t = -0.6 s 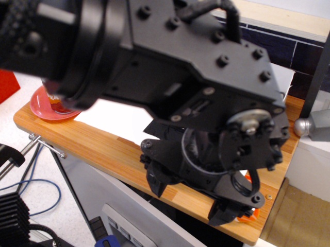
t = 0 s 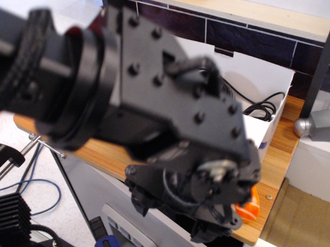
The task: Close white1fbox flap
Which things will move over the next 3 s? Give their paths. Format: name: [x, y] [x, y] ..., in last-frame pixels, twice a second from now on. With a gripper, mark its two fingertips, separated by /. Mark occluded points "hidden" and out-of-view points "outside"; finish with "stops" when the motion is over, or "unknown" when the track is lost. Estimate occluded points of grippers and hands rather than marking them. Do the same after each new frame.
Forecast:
white cardboard box flap: [178, 125] [178, 125] [178, 123] [179, 112] [192, 77] [195, 73] [206, 64]
black robot gripper: [143, 216]/[195, 241] [133, 218]/[184, 242] [131, 201]/[183, 226] [146, 156]/[198, 183] [165, 113]/[218, 143] [170, 104]/[220, 134] [183, 54]/[218, 83]

